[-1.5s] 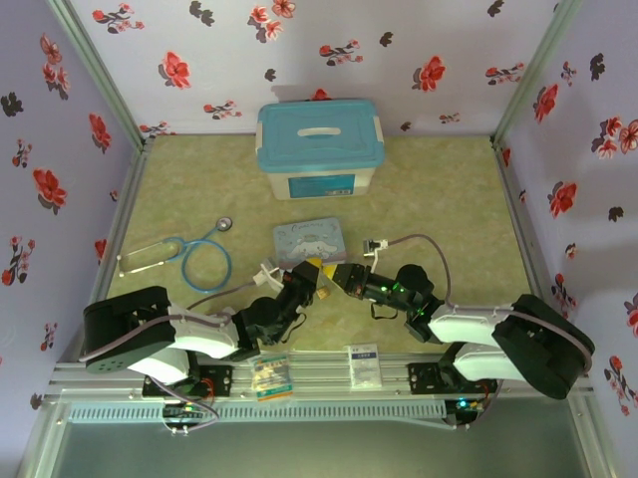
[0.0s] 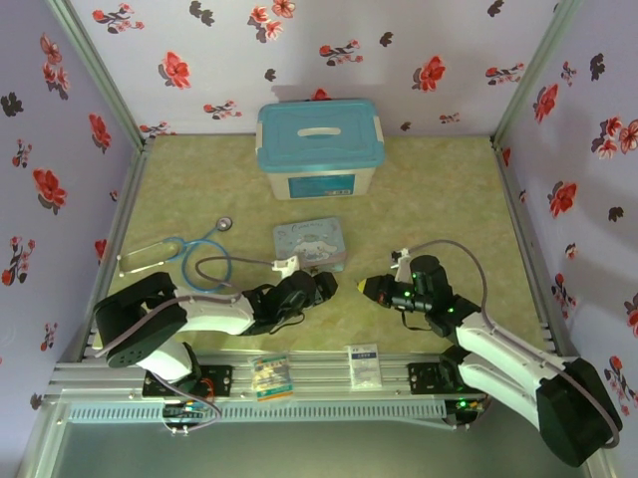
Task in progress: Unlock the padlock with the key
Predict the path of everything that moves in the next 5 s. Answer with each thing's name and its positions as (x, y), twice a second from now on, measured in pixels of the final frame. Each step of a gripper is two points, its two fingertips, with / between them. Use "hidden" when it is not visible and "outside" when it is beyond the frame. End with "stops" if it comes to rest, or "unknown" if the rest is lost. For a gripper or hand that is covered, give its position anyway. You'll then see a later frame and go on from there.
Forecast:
robot's left gripper: (316, 288)/(333, 280) (316, 287)/(330, 280) (324, 282)/(332, 278) (327, 280)/(334, 277) (330, 281)/(333, 279) (329, 282)/(331, 281) (328, 281)/(330, 279) stops
robot's right gripper: (361, 286)/(361, 286) (360, 285)/(360, 285) (359, 286)/(360, 286) (358, 291)/(359, 291) (353, 300)/(353, 301) (349, 296)/(349, 296) (344, 297)/(344, 297) stops

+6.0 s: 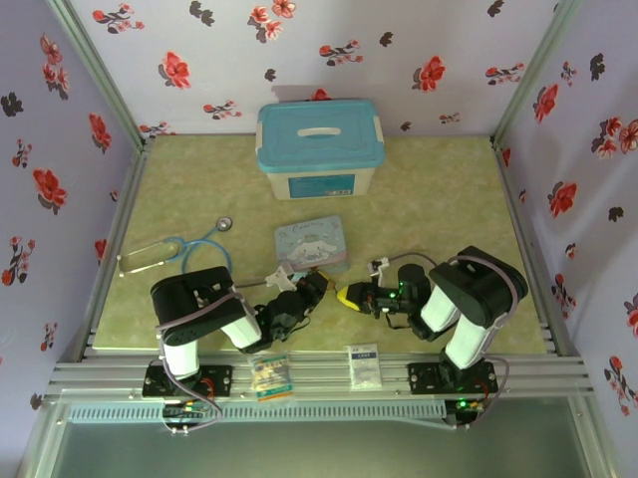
robot's left gripper: (326, 277)/(327, 275) (329, 276)/(330, 274) (329, 276)/(330, 274) (327, 275)/(328, 273) (329, 272)/(329, 271) (334, 282)/(337, 278) (337, 285)/(340, 279) (329, 285)/(332, 280) stops
robot's right gripper: (339, 295)/(339, 295) (343, 292)/(344, 292) (345, 290)/(346, 290) (343, 284)/(344, 284) (339, 280)/(340, 280) (339, 289)/(340, 289) (339, 291)/(339, 292) (337, 290)/(338, 291) (336, 289)/(338, 292) (356, 276)/(369, 275) (341, 306)/(353, 296)

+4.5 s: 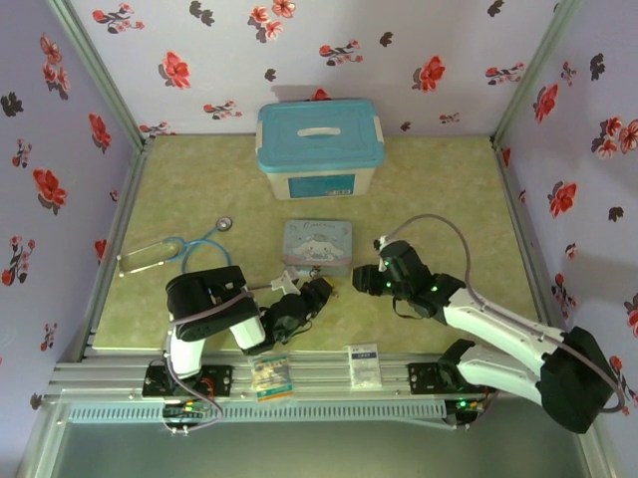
robot's right gripper: (355, 275)/(369, 274) (341, 306)/(353, 296) (329, 306)/(336, 297) (330, 300)/(332, 298) (335, 298)/(336, 298) (334, 299)/(335, 298) (336, 298)/(349, 292) (328, 294)/(339, 284) (330, 305)/(340, 293) (331, 293)/(335, 289) (331, 301)/(332, 300)

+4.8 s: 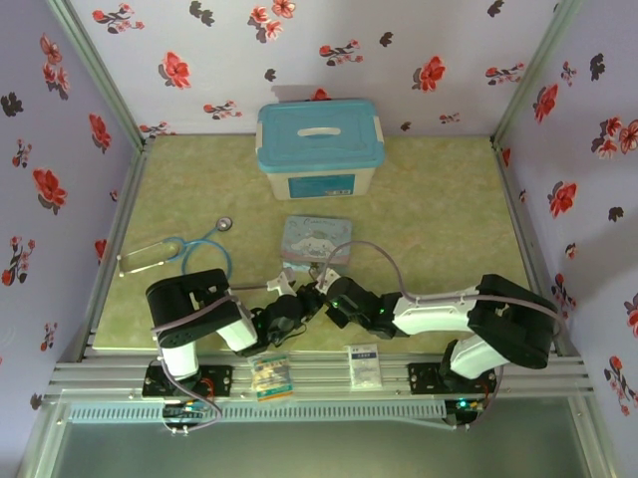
robot's left gripper: (326, 288)/(328, 285) (322, 290)/(326, 286) (321, 287)/(324, 284) (303, 282)/(307, 279) (312, 279)/(322, 275) (333, 284)/(341, 280) (334, 277)/(341, 274) (332, 283)/(343, 281) (328, 286)/(348, 285) (309, 267)/(332, 264) (291, 280)/(312, 276)
robot's right gripper: (330, 297)/(332, 296) (334, 300)/(334, 300) (332, 299)/(333, 299) (333, 297)/(334, 297) (334, 296)/(335, 295) (337, 299)/(339, 299) (336, 299)/(346, 298) (366, 289)/(382, 290) (368, 290)/(385, 291) (349, 282)/(371, 283) (333, 278)/(348, 278)

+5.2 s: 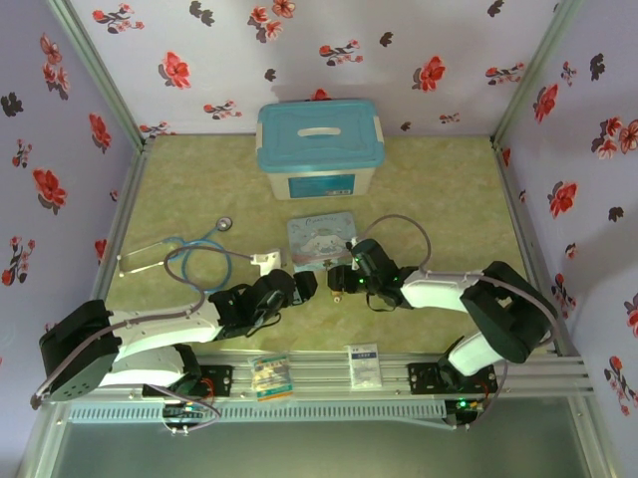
small brass padlock: (335, 287) (334, 287) (334, 287) (334, 285) (334, 282) (337, 277) (339, 274) (339, 273) (339, 272) hidden hidden
small silver key: (337, 299) (335, 299) (334, 300) (331, 296) (328, 292) (332, 287) (334, 283) (334, 282) (333, 281) hidden hidden
robot's left gripper: (291, 280)/(312, 276) (291, 281)/(311, 276) (292, 276)/(313, 272) (309, 243)/(324, 244) (307, 243)/(322, 244) (307, 243)/(322, 243) (306, 243)/(321, 242) (305, 242)/(320, 242) (304, 243)/(319, 242) (302, 244)/(317, 243) (288, 240)/(304, 238)
robot's right gripper: (331, 277)/(346, 276) (328, 279)/(338, 278) (331, 277)/(332, 277) (335, 274)/(336, 275) (336, 270)/(336, 270) (340, 264)/(341, 265) (345, 262)/(345, 262) (345, 258)/(345, 259) (343, 258)/(350, 263) (339, 261)/(350, 267) (331, 269)/(349, 272)

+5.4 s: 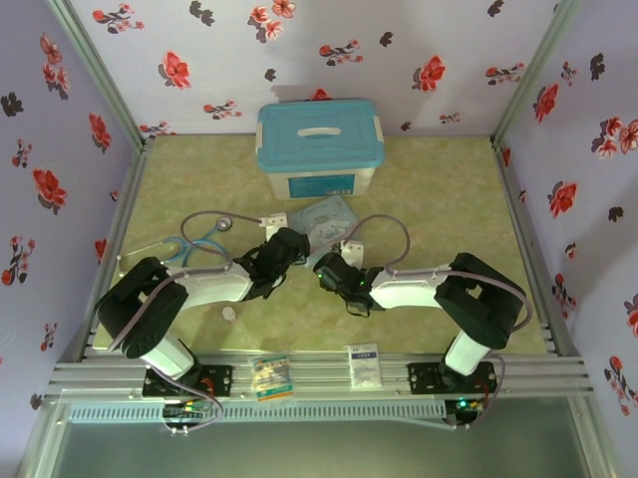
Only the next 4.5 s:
robot's left gripper: (285, 240)/(301, 238) (266, 243)/(288, 237) (268, 244)/(290, 238) (267, 252)/(288, 246) (268, 249)/(289, 243) (266, 250)/(287, 244) (262, 251)/(282, 245) (263, 248)/(284, 242) (282, 234)/(303, 229) (290, 226)/(300, 224)
robot's right gripper: (330, 271)/(350, 273) (321, 268)/(343, 270) (330, 270)/(347, 272) (329, 268)/(346, 270) (329, 268)/(346, 271) (329, 265)/(346, 272) (332, 268)/(347, 274) (338, 269)/(346, 273) (337, 268)/(345, 272) (326, 255)/(333, 259)

